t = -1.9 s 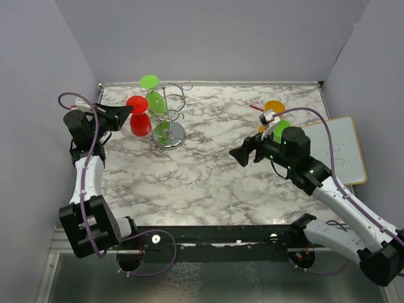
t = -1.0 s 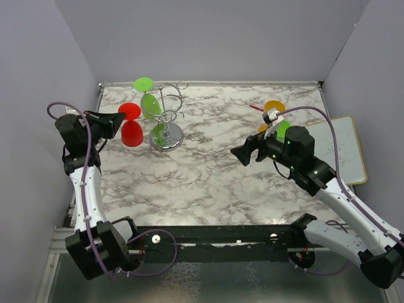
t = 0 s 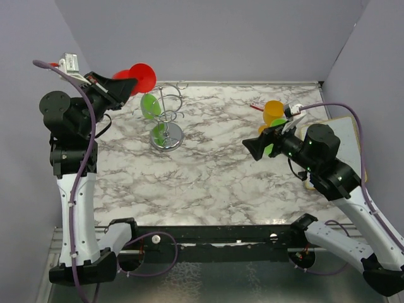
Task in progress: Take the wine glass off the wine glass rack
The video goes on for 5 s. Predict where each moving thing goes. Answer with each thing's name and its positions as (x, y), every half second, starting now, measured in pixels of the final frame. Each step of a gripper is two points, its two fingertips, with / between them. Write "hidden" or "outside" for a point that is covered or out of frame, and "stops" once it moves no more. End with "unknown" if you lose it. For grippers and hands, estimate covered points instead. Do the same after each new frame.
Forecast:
red wine glass: (131, 81) (185, 88) (220, 134) (224, 155) (224, 161) (226, 177) (232, 192) (237, 201) (245, 194) (266, 169) (279, 160)
robot's left gripper: (134, 78)/(134, 77) (180, 98)/(180, 98) (213, 154)/(213, 154) (217, 182)/(217, 183) (212, 190)/(212, 190) (209, 203)/(209, 203) (206, 214)/(206, 214) (206, 218)/(205, 218) (213, 194)/(205, 220) (208, 175)/(207, 205) (207, 171)/(207, 201)
robot's right gripper: (244, 140)/(264, 129) (248, 149)/(265, 132) (244, 148)/(261, 136) (238, 139)/(258, 132) (222, 140)/(235, 130) (222, 167)/(228, 161) (236, 188)/(237, 182) (243, 199)/(243, 198) (247, 197)/(248, 196) (265, 167)/(267, 166) (273, 160)/(275, 160)

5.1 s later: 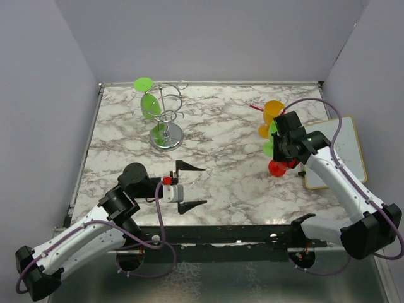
robot's left gripper: (207, 171)/(207, 201) (207, 169)/(208, 199) (205, 164)/(210, 193) (207, 151)/(215, 179) (218, 127)/(229, 152) (202, 97)/(224, 114) (158, 74)/(184, 81) (129, 72)/(154, 69) (118, 86)/(132, 75) (130, 90)/(139, 80) (136, 89)/(140, 83)
robot's right gripper: (276, 158)/(277, 158) (272, 158)/(277, 158) (264, 156)/(282, 156) (264, 145)/(286, 142) (267, 146)/(291, 139) (264, 149)/(287, 141) (263, 150)/(285, 141) (262, 152)/(283, 143) stops

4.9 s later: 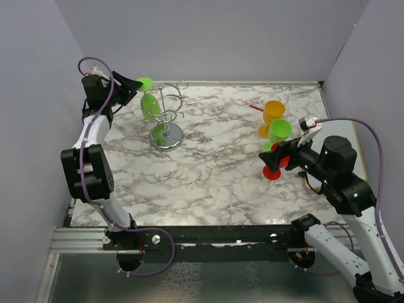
green wine glass: (149, 100) (149, 100) (143, 96) (145, 90) (131, 74) (160, 58) (204, 100) (224, 150) (229, 169) (233, 182) (234, 187)
robot's left gripper: (135, 91)/(140, 83) (138, 85)/(139, 83) (138, 82)/(138, 81) (139, 76)/(139, 76) (124, 68)/(124, 68) (155, 49)/(155, 49) (213, 147)/(213, 148) (214, 188)/(214, 189) (216, 200)/(216, 200) (218, 211)/(218, 211) (218, 214)/(218, 214)
robot's right gripper: (260, 153)/(281, 143) (260, 153)/(281, 143) (260, 154)/(280, 144) (260, 154)/(280, 144) (259, 153)/(280, 144) (253, 151)/(272, 142) (254, 142)/(273, 133) (250, 131)/(270, 122) (237, 146)/(249, 141) (236, 161)/(243, 158) (237, 172)/(242, 171)

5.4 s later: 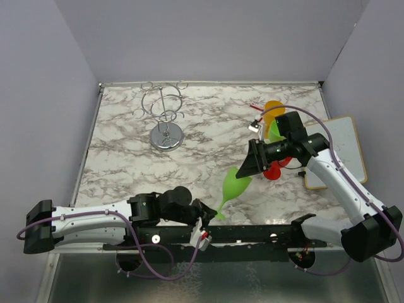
green wine glass: (234, 187) (234, 188) (237, 189) (239, 190) (244, 177) (251, 158) (253, 139) (257, 134) stops
robot's left gripper: (217, 214)/(217, 215) (217, 215)/(217, 215) (218, 214)/(218, 215) (220, 211)/(218, 216) (223, 192)/(216, 215) (215, 165)/(218, 193) (202, 149)/(212, 176) (195, 144)/(209, 169) (194, 142)/(207, 167) (193, 142)/(207, 167) (191, 139)/(206, 163)
robot's right gripper: (237, 175)/(241, 174) (236, 178)/(238, 178) (239, 180)/(239, 180) (240, 181)/(240, 180) (244, 169)/(244, 169) (248, 150)/(249, 150) (249, 126)/(250, 126) (252, 127)/(253, 127) (251, 129)/(252, 128) (248, 132)/(256, 131) (246, 122)/(263, 120)

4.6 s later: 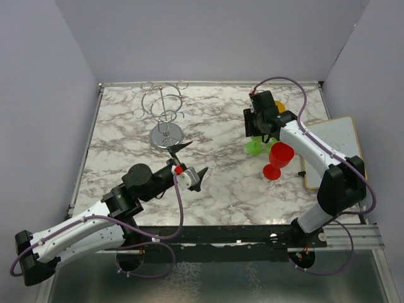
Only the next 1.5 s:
robot's left gripper: (193, 142)/(207, 167) (190, 137)/(206, 161) (161, 100)/(186, 114) (123, 78)/(157, 91)
robot's right gripper: (247, 132)/(257, 131) (246, 120)/(264, 117) (256, 124)/(279, 118) (280, 129)/(305, 119)

